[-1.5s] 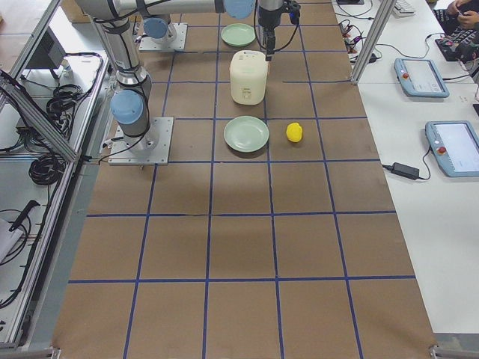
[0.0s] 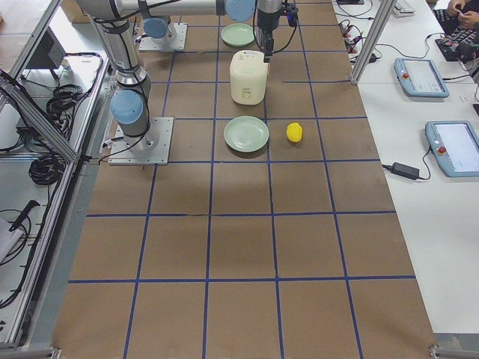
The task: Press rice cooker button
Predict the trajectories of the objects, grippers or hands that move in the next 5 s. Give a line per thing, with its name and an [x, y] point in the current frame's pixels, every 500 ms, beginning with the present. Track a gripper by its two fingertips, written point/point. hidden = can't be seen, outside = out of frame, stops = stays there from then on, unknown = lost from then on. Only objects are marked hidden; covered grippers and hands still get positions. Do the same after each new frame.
cream rice cooker lid: [249, 63] [249, 63] [249, 63] [249, 63] [249, 63] [249, 63] [249, 63] [249, 63] [249, 55] [250, 46] [250, 37]
robot gripper: [266, 62]/[268, 62] [260, 62]/[263, 62] [255, 62]/[258, 62] [251, 63]/[253, 63] [250, 69]/[252, 69] [250, 71]/[252, 71] [250, 71]/[252, 71] [250, 72]/[252, 72] [256, 66]/[259, 66] [263, 60]/[266, 60] [270, 54]/[273, 54]

